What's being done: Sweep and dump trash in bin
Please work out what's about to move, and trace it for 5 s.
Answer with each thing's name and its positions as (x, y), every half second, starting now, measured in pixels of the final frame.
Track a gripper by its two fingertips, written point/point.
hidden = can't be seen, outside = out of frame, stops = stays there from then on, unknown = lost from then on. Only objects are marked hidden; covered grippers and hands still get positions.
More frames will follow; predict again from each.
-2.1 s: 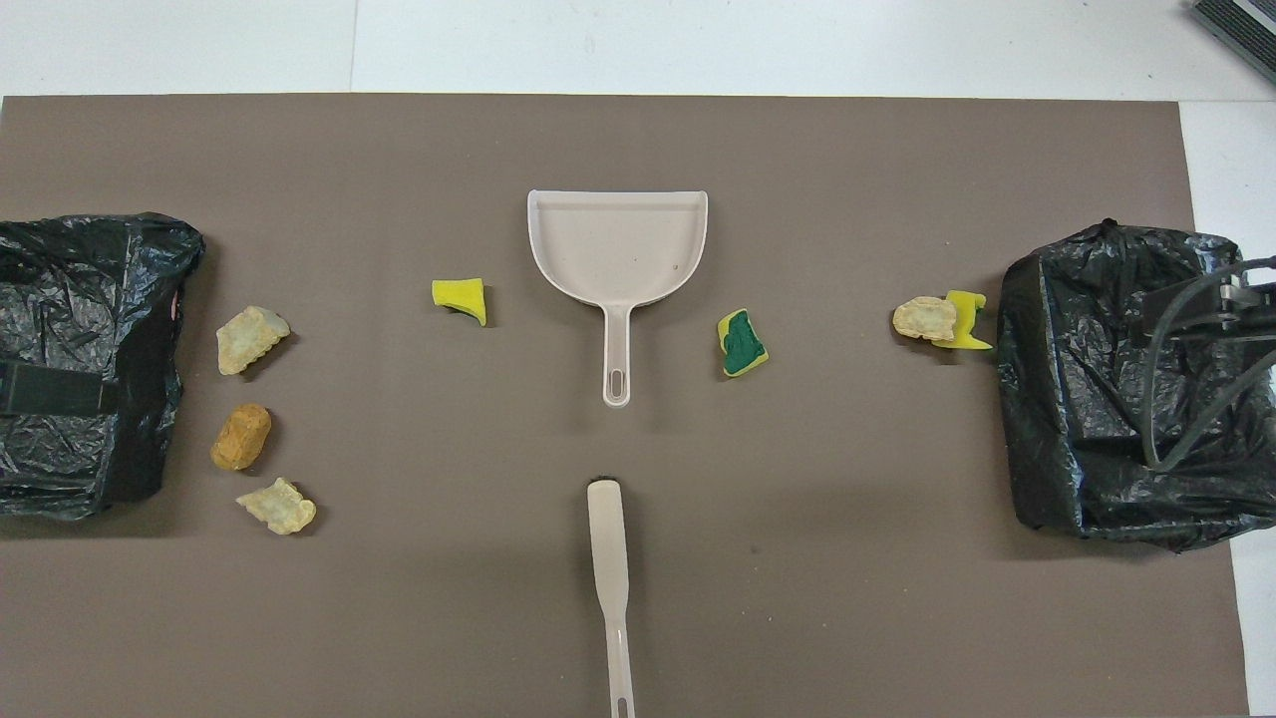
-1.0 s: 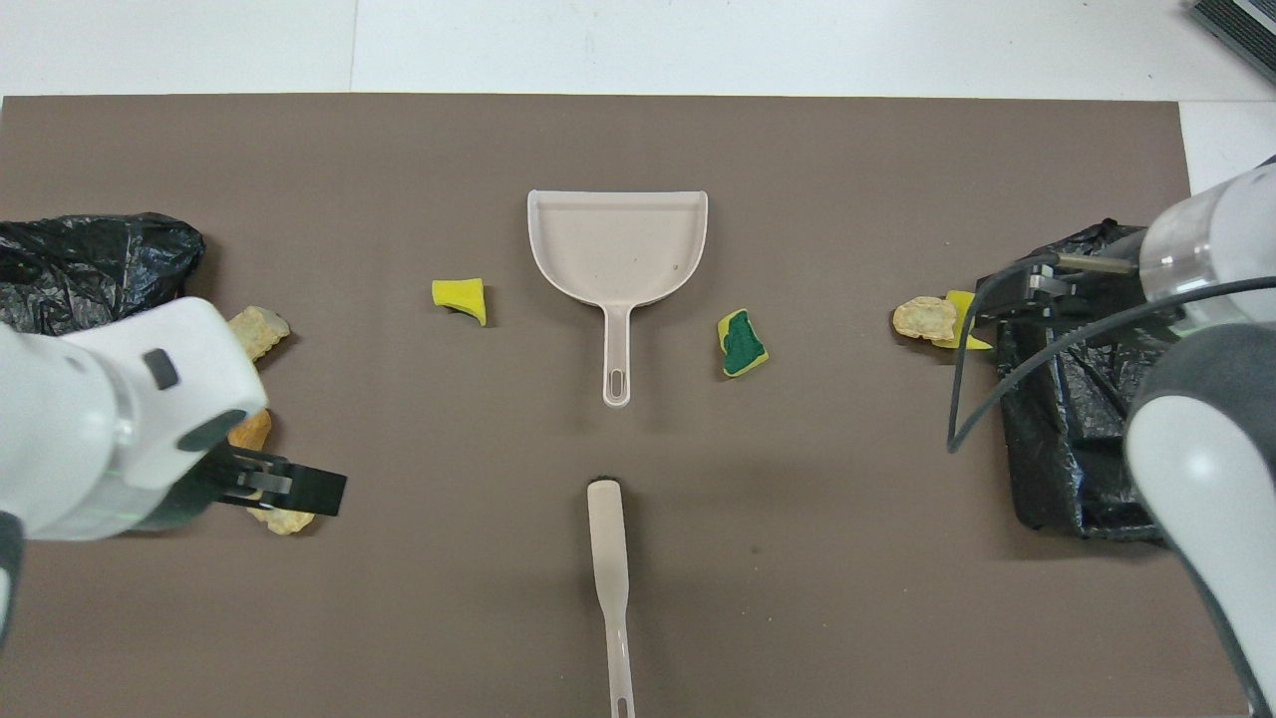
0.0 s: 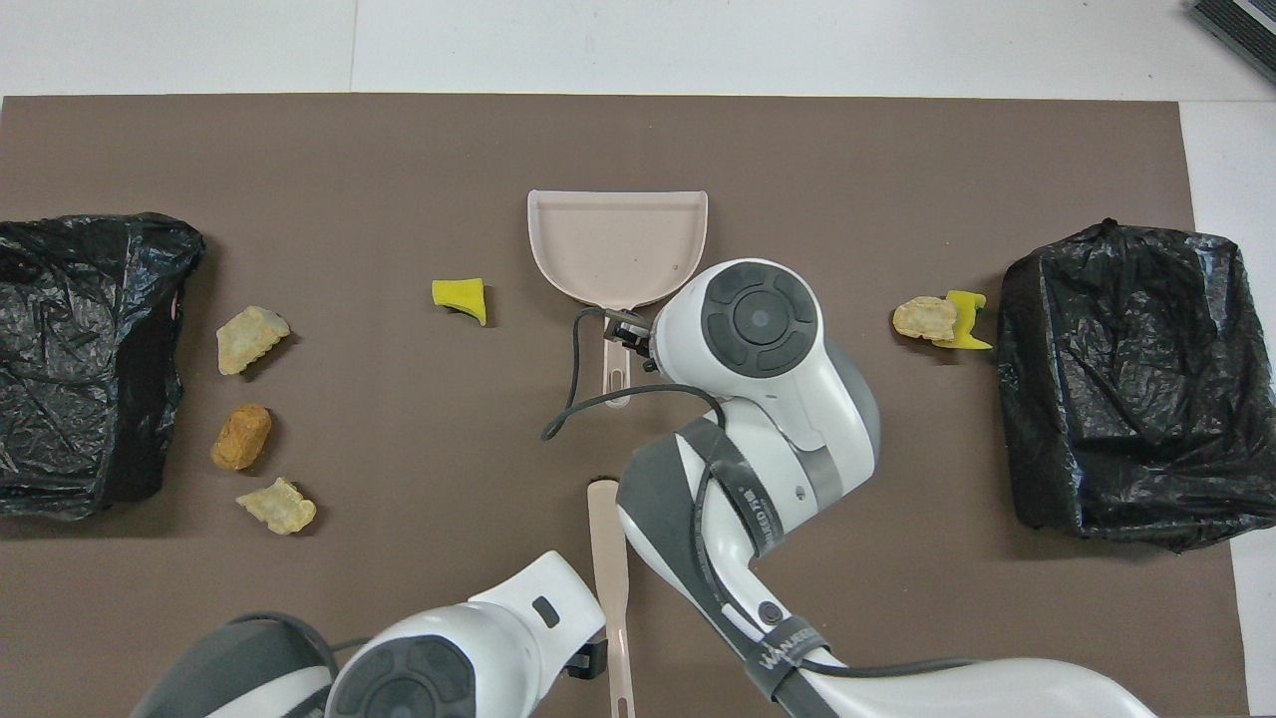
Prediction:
beige dustpan: (618, 269) (618, 269) (618, 269) (638, 269) (644, 269) (642, 268) (649, 265) stops
robot's left gripper: (571, 637)/(482, 627) (638, 692)/(555, 686) (652, 689)/(570, 682) (664, 683)/(584, 676) (668, 666)/(590, 661) (650, 660)/(609, 657) (637, 653)/(616, 653) stops
robot's right gripper: (711, 370)/(638, 340) (652, 377)/(582, 352) (636, 370)/(599, 357) (628, 367)/(601, 358) (626, 365)/(601, 356) (625, 359)/(600, 350) (640, 348)/(614, 339) (650, 344)/(623, 337) stops

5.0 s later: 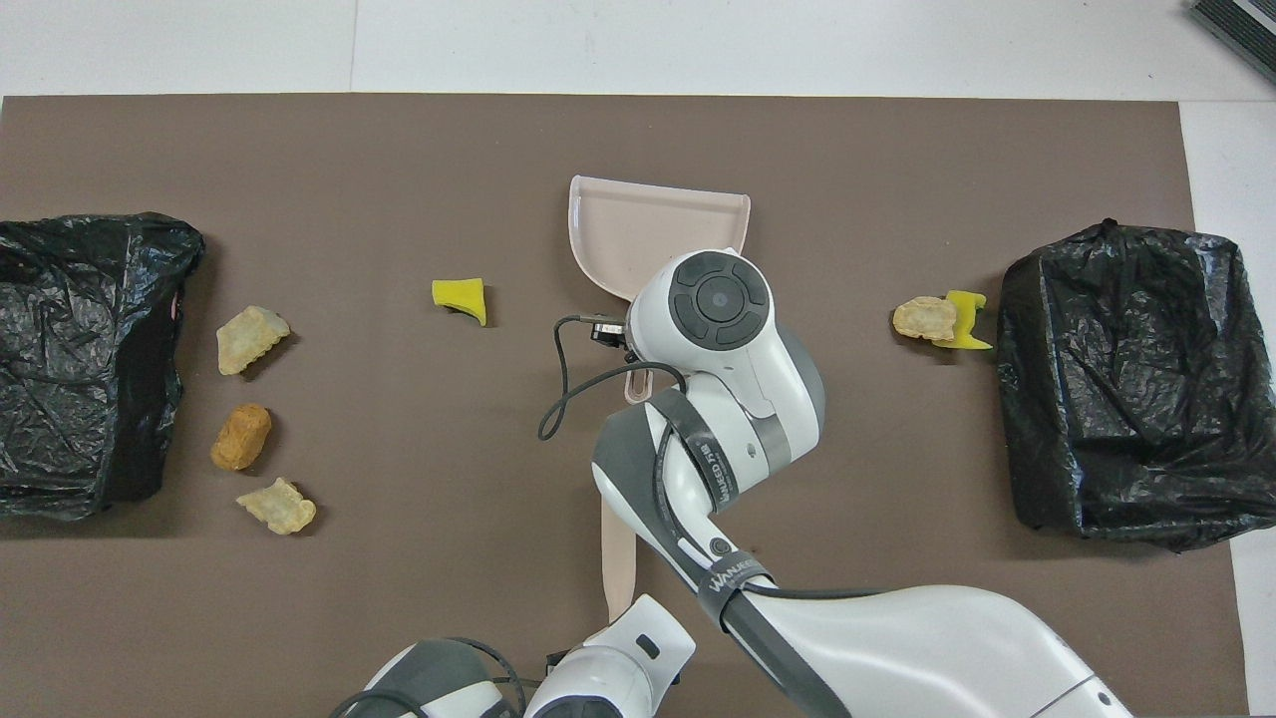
beige dustpan: (654, 261) (652, 250) (701, 251) (725, 311) (732, 362) (724, 377) (686, 384) (648, 389) stops
beige hand brush: (618, 598) (558, 580) (452, 524) (396, 482) (366, 459) (346, 449) (268, 450) (236, 488) (252, 502) (332, 475) (280, 483)
pale ridged food piece: (277, 507) (277, 507) (277, 507) hidden hidden hidden (277, 507) (277, 507) (285, 501) (378, 466) (389, 464)
robot's left gripper: (633, 651)/(612, 651) (585, 639)/(561, 643) (487, 572)/(463, 581) (428, 515)/(406, 527) (407, 501)/(384, 513) (375, 493)/(352, 501) (292, 496)/(266, 504) (255, 531)/(229, 539) (273, 549)/(249, 558) (369, 519)/(347, 529) (322, 519)/(298, 530)
robot's right gripper: (655, 347)/(632, 342) (667, 339)/(642, 338) (774, 332)/(749, 343) (827, 357)/(811, 378) (833, 375)/(825, 400) (827, 368)/(822, 394) (790, 373)/(787, 399) (744, 377)/(741, 402) stops

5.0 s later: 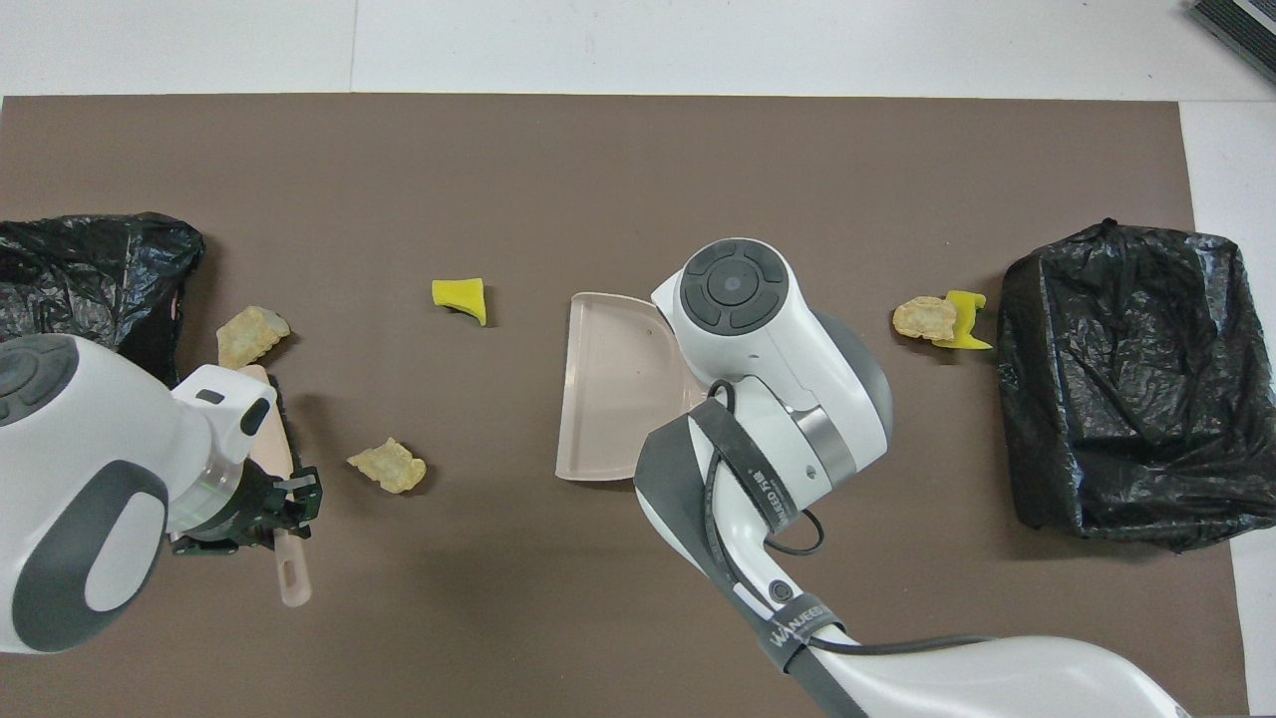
beige dustpan: (640, 389) (639, 390) (636, 392) (620, 405) (592, 425) (593, 425) (595, 424) (602, 417) stops
beige hand brush: (273, 485) (253, 514) (298, 518) (415, 493) (510, 478) (520, 446) (396, 389) (253, 376) (211, 394) (266, 398) (389, 399)
brown nugget: hidden (287, 443) (324, 430) (449, 401) (544, 396) (595, 389) (613, 388) (620, 382) stops
pale wedge-shaped food piece: (251, 339) (251, 339) (251, 339) (251, 339) (251, 339) (251, 339) hidden hidden (260, 338) (311, 335) (438, 342)
pale ridged food piece: (389, 465) (389, 465) (395, 466) (457, 483) hidden hidden (500, 451) stops
robot's left gripper: (309, 524)/(285, 535) (243, 581)/(219, 591) (322, 559)/(299, 566) (433, 536)/(412, 540) (525, 523)/(504, 526) (562, 496)/(540, 498) (422, 434)/(400, 440) (267, 424)/(242, 429) (216, 442)/(191, 445) (266, 445)/(243, 445) (399, 442)/(378, 439)
robot's right gripper: (742, 381)/(738, 405) (742, 382)/(738, 407) (740, 384)/(736, 409) (721, 394)/(718, 419) (687, 413)/(686, 438) (689, 413)/(687, 439) (694, 411)/(692, 436) (705, 404)/(702, 429) stops

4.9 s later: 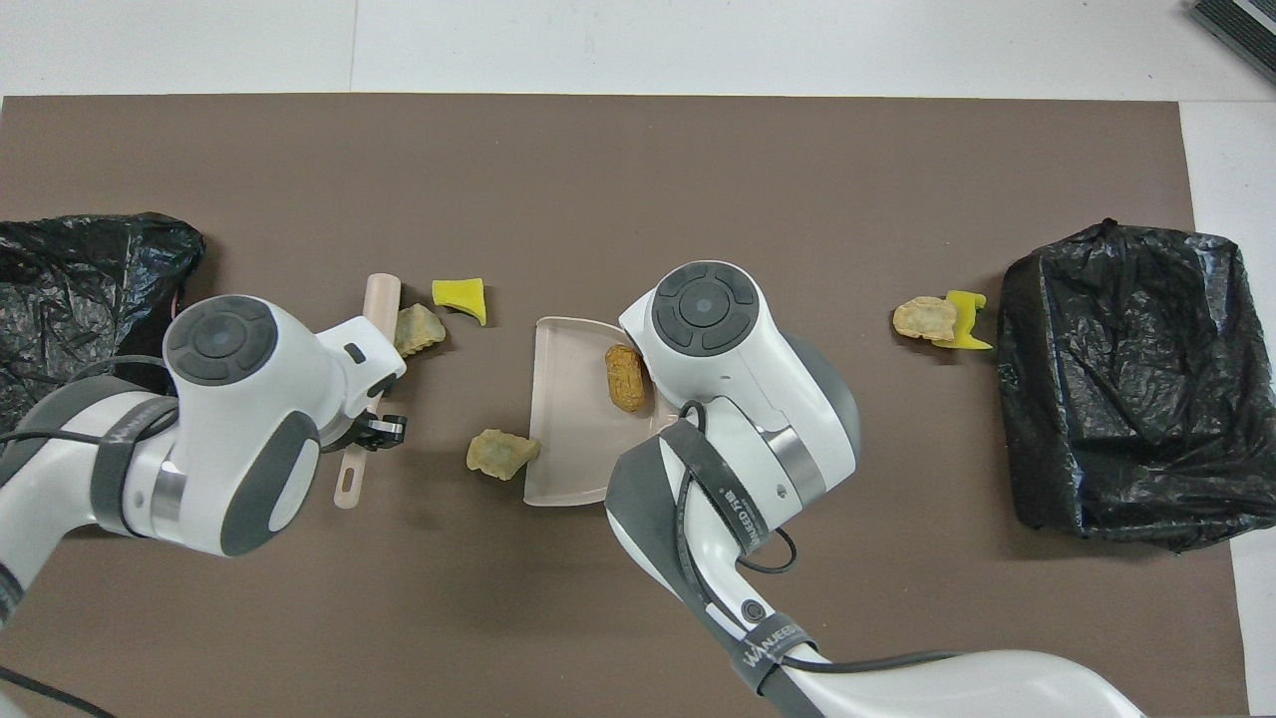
beige hand brush: (367, 391) (471, 429) (533, 455) (468, 422) (427, 395) (459, 415) (507, 447) (448, 445) (418, 489) (516, 524) (562, 521)
yellow sponge scrap: (461, 299) (507, 308) (518, 310) (514, 309) (514, 309) (534, 326) (560, 348) (575, 367) (582, 377) (582, 383) (584, 389)
pale wedge-shaped food piece: (415, 333) (523, 372) (593, 407) (601, 414) (600, 415) (600, 413) (600, 411) (600, 411) (610, 413) (614, 416) (628, 409)
pale ridged food piece: (500, 453) hidden hidden (506, 455) (506, 455) hidden hidden (520, 453) (524, 453) (548, 455) (599, 458)
robot's left gripper: (371, 439)/(349, 437) (464, 469)/(444, 462) (538, 513)/(518, 505) (478, 480)/(455, 475) (413, 434)/(392, 430) (469, 492)/(450, 484) (515, 516)/(495, 506) (447, 489)/(425, 483) (428, 534)/(406, 538) (539, 574)/(517, 578) (603, 568)/(581, 571)
robot's right gripper: (708, 402)/(706, 427) (712, 400)/(709, 425) (716, 397)/(713, 422) (717, 395)/(714, 420) (717, 395)/(714, 419) (720, 393)/(717, 418) (721, 393)/(718, 417) (721, 393)/(718, 417) (728, 383)/(729, 408) (726, 383)/(728, 408) (725, 393)/(726, 418)

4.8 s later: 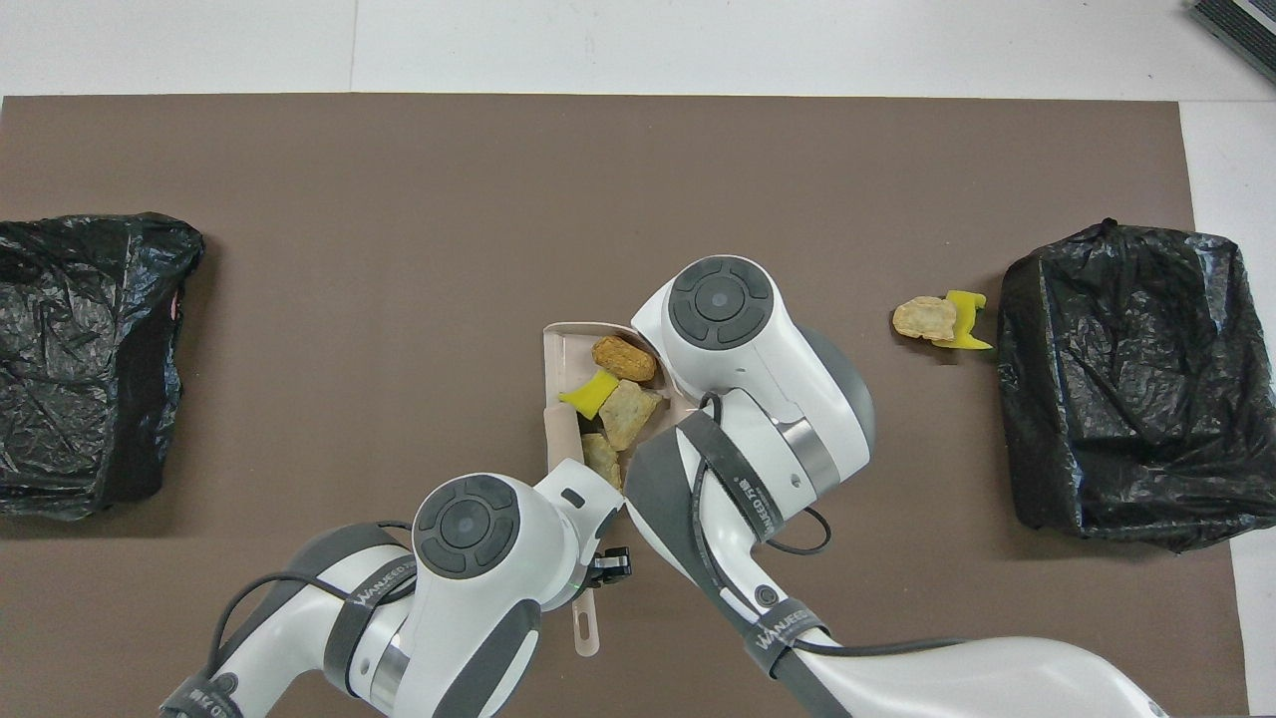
beige dustpan: (626, 413) (621, 404) (635, 381) (704, 327) (802, 309) (931, 316) (1070, 344) (1131, 361) (1161, 366) (1190, 372) (1231, 366)
beige hand brush: (574, 529) (541, 509) (514, 494) (520, 501) (591, 560) (612, 596) (626, 601) stops
yellow sponge scrap: (588, 393) (578, 384) (587, 362) (656, 309) (750, 293) (873, 307) (1005, 337) (1062, 352) (1092, 356) (1120, 362) (1165, 357)
brown nugget: (624, 359) (617, 346) (630, 321) (700, 265) (796, 245) (916, 249) (1047, 269) (1107, 282) (1140, 286) (1169, 293) (1210, 288)
pale wedge-shaped food piece: (628, 413) (628, 401) (646, 378) (716, 327) (813, 309) (941, 315) (1079, 339) (1139, 356) (1171, 363) (1200, 370) (1238, 362)
pale ridged food piece: (600, 463) (597, 451) (612, 428) (682, 376) (776, 362) (905, 374) (1045, 402) (1103, 421) (1131, 427) (1158, 434) (1201, 425)
robot's left gripper: (594, 575)/(573, 579) (585, 559)/(563, 565) (534, 537)/(511, 544) (542, 546)/(518, 552) (611, 611)/(588, 614) (634, 654)/(612, 656) (645, 658)/(624, 660) (635, 646)/(614, 648) (638, 662)/(617, 665) (661, 666)/(592, 672) (660, 655)/(580, 665)
robot's right gripper: (725, 392)/(726, 416) (721, 391)/(721, 415) (734, 376)/(733, 401) (825, 317)/(823, 343) (922, 301)/(923, 327) (1064, 294)/(1068, 322) (1222, 313)/(1230, 343) outside outside outside outside

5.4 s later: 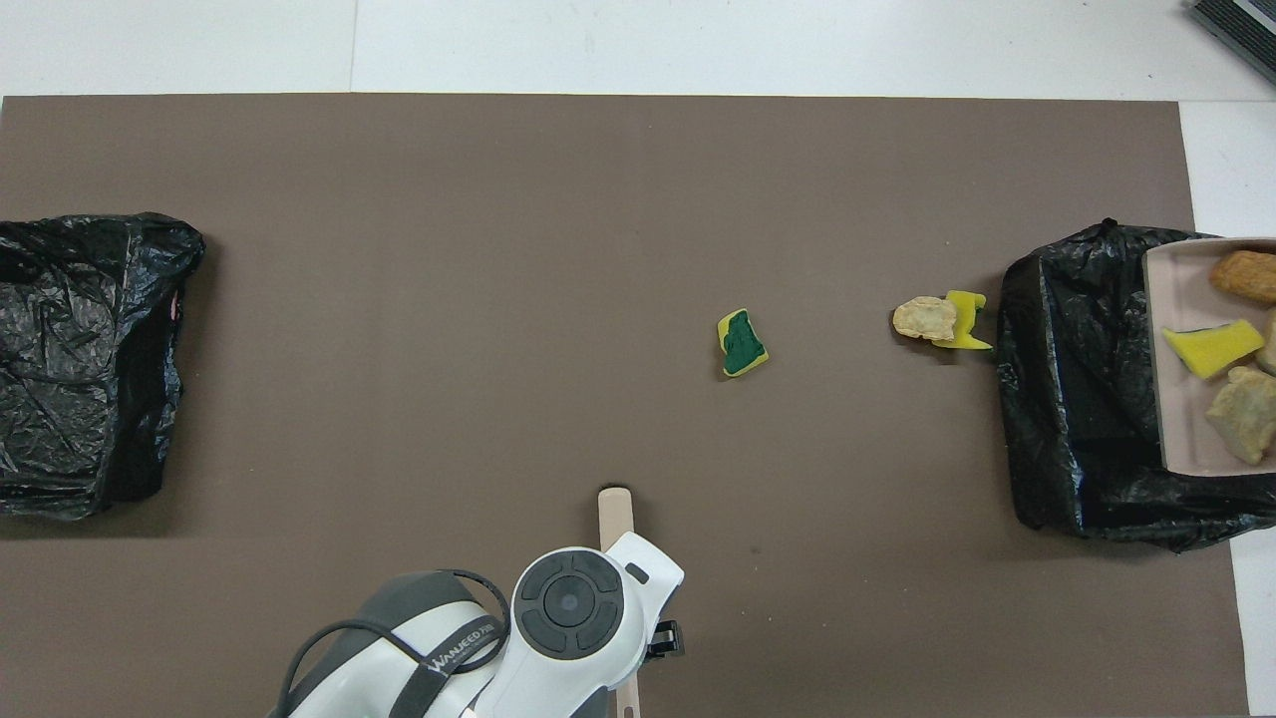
beige dustpan: (1272, 355) (1234, 348) (1227, 326) (1230, 302) (1205, 284) (1100, 255) (964, 212) (809, 225) (671, 275) (611, 307) (606, 313)
yellow sponge scrap: (1212, 347) (1167, 340) (1122, 344) (1093, 348) (1097, 351) hidden (1097, 351) hidden (1097, 351) stops
brown nugget: (1254, 275) (1205, 277) (1137, 293) (1089, 306) (1089, 309) hidden (1089, 309) hidden (1089, 309) stops
pale wedge-shaped food piece: (1274, 347) (1247, 343) (1191, 343) (1157, 344) (1170, 347) hidden (1174, 351) hidden (1174, 351) stops
pale ridged food piece: (1246, 411) (1188, 404) (1125, 409) (1081, 413) (1081, 413) (1081, 413) (1081, 413) hidden (1081, 413) stops
robot's left gripper: (654, 648)/(575, 659) (652, 645)/(572, 657) (652, 645)/(572, 657) (652, 645)/(572, 657) (651, 645)/(572, 657) (645, 637)/(565, 650) (604, 585)/(518, 600) (503, 485)/(412, 493) (381, 436)/(293, 435) (373, 428)/(284, 426) (400, 393)/(316, 392)
robot's right gripper: outside outside outside outside outside outside/(1265, 314) (1092, 305)/(1064, 321) (869, 330)/(840, 335) (678, 376)/(651, 372) (622, 397)/(597, 395) (665, 384)/(587, 376)

